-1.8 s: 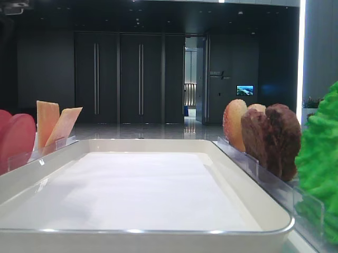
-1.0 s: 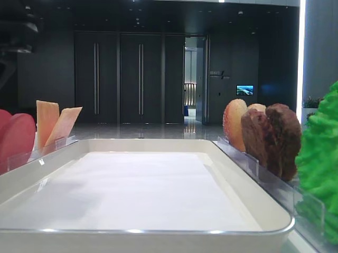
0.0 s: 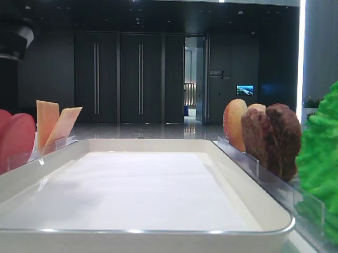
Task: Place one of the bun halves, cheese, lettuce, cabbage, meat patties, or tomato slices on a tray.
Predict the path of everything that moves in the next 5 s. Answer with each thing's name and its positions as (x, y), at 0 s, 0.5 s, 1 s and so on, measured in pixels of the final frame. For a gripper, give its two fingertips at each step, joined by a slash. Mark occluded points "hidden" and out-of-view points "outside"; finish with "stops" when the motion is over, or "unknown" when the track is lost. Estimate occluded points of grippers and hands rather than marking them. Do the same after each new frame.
toasted bun half: hidden (0, 104) (29, 114) (81, 131) (126, 149) (142, 163) (139, 168) (132, 180) (124, 192) (118, 201) (118, 201)
robot's left gripper: outside outside (14, 60)/(29, 55) (111, 74)/(122, 65) (125, 144)/(136, 136) (143, 158)/(153, 149) (139, 163)/(149, 154) (131, 169)/(142, 161) (114, 182)/(132, 170) (56, 170)/(103, 143) (23, 82)/(65, 58)

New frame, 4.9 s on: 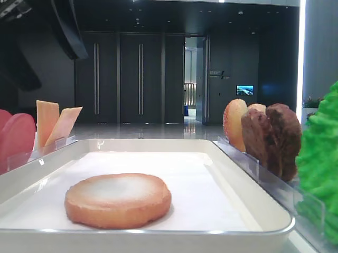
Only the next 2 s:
robot's left gripper: (38, 94)/(80, 67) outside outside outside outside

